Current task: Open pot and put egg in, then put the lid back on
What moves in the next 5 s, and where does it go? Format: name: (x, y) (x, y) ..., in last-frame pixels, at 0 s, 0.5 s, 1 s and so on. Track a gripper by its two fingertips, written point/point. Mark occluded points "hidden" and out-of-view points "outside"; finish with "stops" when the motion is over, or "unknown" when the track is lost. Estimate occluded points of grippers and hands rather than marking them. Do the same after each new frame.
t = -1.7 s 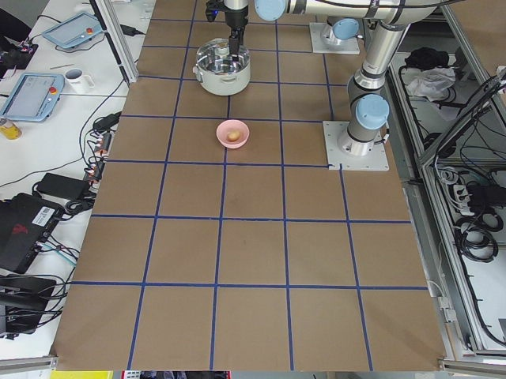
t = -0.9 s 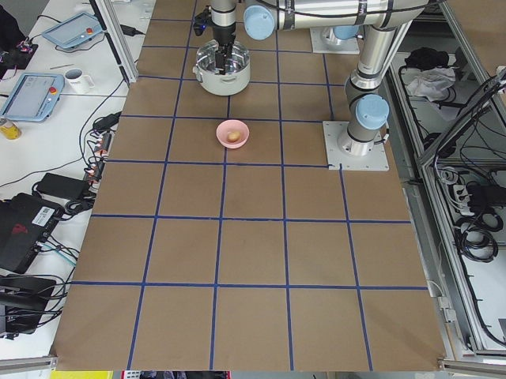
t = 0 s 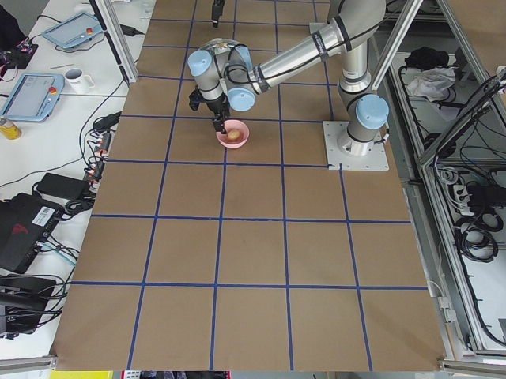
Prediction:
brown egg: (233, 136) (233, 136) (233, 136) (233, 136) (233, 136) (233, 136) (236, 136) (234, 134) (230, 109) (224, 78) (221, 59)
glass pot lid: (223, 55) (223, 55) (223, 55) (223, 55) (223, 53) (222, 49) (227, 21) (231, 3) hidden hidden hidden
robot's left gripper: (225, 134)/(229, 117) (233, 144)/(234, 127) (234, 143)/(234, 127) (231, 142)/(232, 126) (231, 144)/(232, 127) (233, 145)/(233, 129) (234, 144)/(234, 133) (233, 141)/(233, 132) (227, 118)/(227, 109) (217, 79)/(218, 70) (219, 61)/(219, 53)
robot's right gripper: (215, 28)/(219, 17) (213, 47)/(218, 36) (216, 53)/(220, 41) (218, 53)/(221, 45) (219, 53)/(221, 47) (218, 45)/(220, 39) (223, 15)/(225, 9) outside outside stops

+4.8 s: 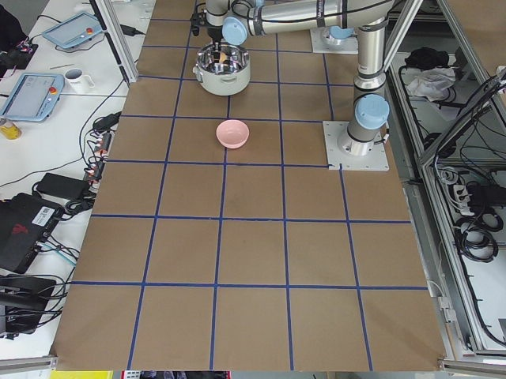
brown egg: (221, 57) (222, 63) (223, 68) stops
glass pot lid: hidden hidden hidden hidden hidden (232, 0) (230, 8) (227, 23) (226, 34) (225, 45) (224, 54)
robot's left gripper: (217, 63)/(217, 54) (220, 68)/(220, 60) (224, 74)/(224, 66) (225, 74)/(224, 65) (227, 60)/(227, 45) (242, 47)/(243, 32) (242, 48)/(244, 32) (233, 64)/(235, 48) stops
robot's right gripper: outside outside outside outside outside outside outside (222, 16)/(224, 11) (222, 37)/(224, 31) (221, 46)/(223, 40) (221, 49)/(223, 43)

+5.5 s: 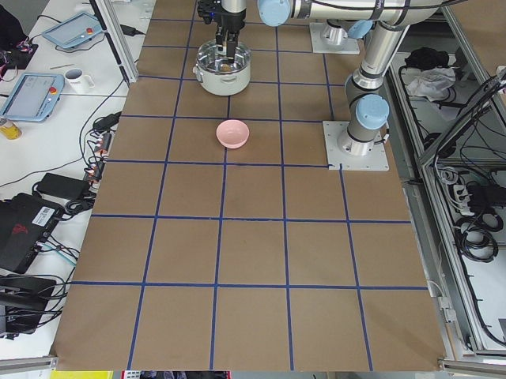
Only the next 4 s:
robot's right gripper: (220, 51)/(222, 45) (220, 53)/(222, 47) (219, 53)/(221, 47) (219, 53)/(221, 46) (219, 52)/(220, 46) (218, 52)/(220, 46) (217, 52)/(220, 44) (221, 47)/(224, 36) (220, 27)/(223, 16)

